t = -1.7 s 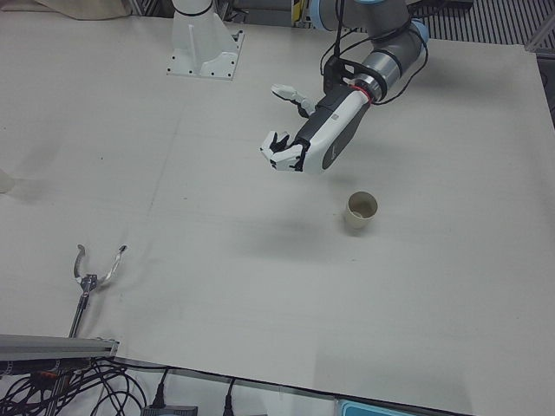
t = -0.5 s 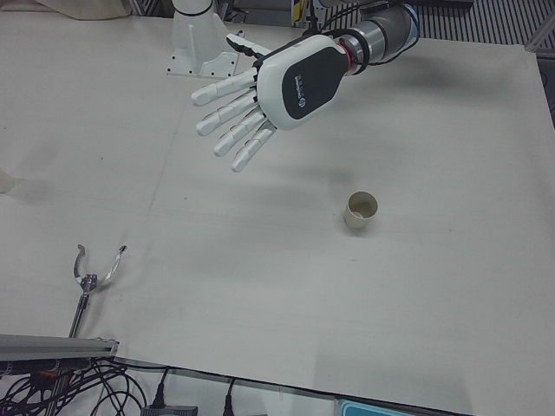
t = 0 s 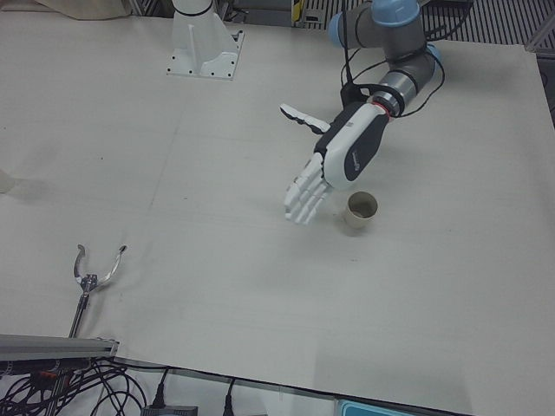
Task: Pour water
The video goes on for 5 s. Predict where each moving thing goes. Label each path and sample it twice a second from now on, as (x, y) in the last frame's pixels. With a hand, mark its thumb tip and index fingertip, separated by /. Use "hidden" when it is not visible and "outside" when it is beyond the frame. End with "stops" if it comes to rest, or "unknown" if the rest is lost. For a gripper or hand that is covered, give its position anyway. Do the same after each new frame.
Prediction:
right robot hand: (281, 107)/(286, 206) (314, 132)/(328, 225) (347, 158)/(370, 244) (366, 172)/(390, 253) (367, 171)/(385, 250) (367, 170)/(379, 247) (367, 172)/(376, 248) (365, 175)/(374, 251) (364, 178)/(372, 254) (357, 179)/(363, 254) (349, 180)/(353, 253)

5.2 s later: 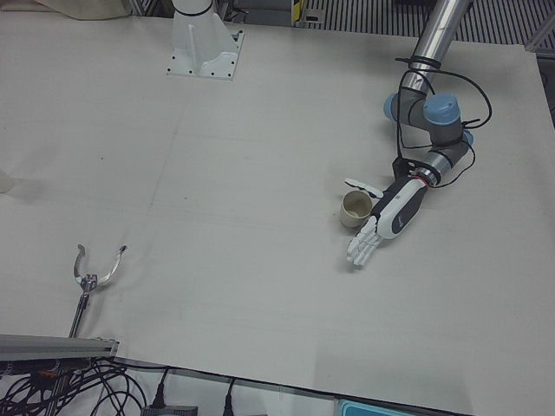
beige cup: (356, 209) (356, 209) (356, 208) (358, 206) (363, 203) (369, 198) (374, 193) (368, 189) (362, 184) stops
right robot hand: (345, 180)/(349, 253) (345, 194)/(340, 239) (350, 194)/(338, 223) (355, 191)/(340, 213) (358, 187)/(345, 210) (362, 183)/(351, 207) (362, 179)/(354, 203) (357, 174)/(346, 199) (351, 168)/(339, 196) stops

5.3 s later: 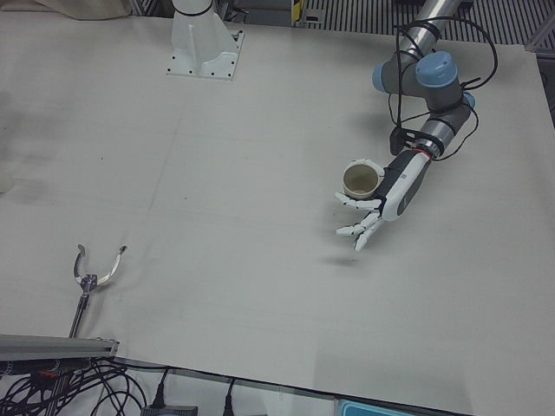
beige cup: (361, 181) (363, 181) (364, 180) (367, 179) (371, 177) (376, 175) (381, 172) (386, 169) (389, 167) (394, 164) (395, 163)
metal two-pronged clamp: (90, 284) (92, 290) (93, 295) stops
right robot hand: (349, 166)/(336, 194) (350, 165)/(337, 194) (351, 165)/(339, 193) (353, 164)/(342, 192) (357, 163)/(346, 191) (361, 161)/(350, 190) (366, 158)/(356, 187) (371, 155)/(361, 184) (373, 153)/(363, 182) (379, 150)/(368, 179) (381, 149)/(369, 178)

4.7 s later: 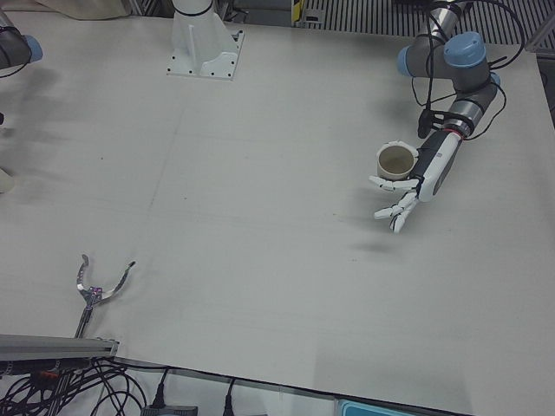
beige cup: (395, 163) (395, 163) (395, 163) (396, 163) (397, 164) (398, 165) (402, 165) (408, 164) (336, 153) (244, 140) (195, 133)
right robot hand: (381, 149)/(369, 178) (381, 149)/(369, 178) (381, 149)/(369, 178) (381, 149)/(371, 178) (382, 150)/(372, 179) (383, 151)/(373, 180) (387, 151)/(376, 180) (393, 150)/(383, 179) (326, 138)/(312, 164) (240, 124)/(222, 146) (194, 116)/(173, 137)

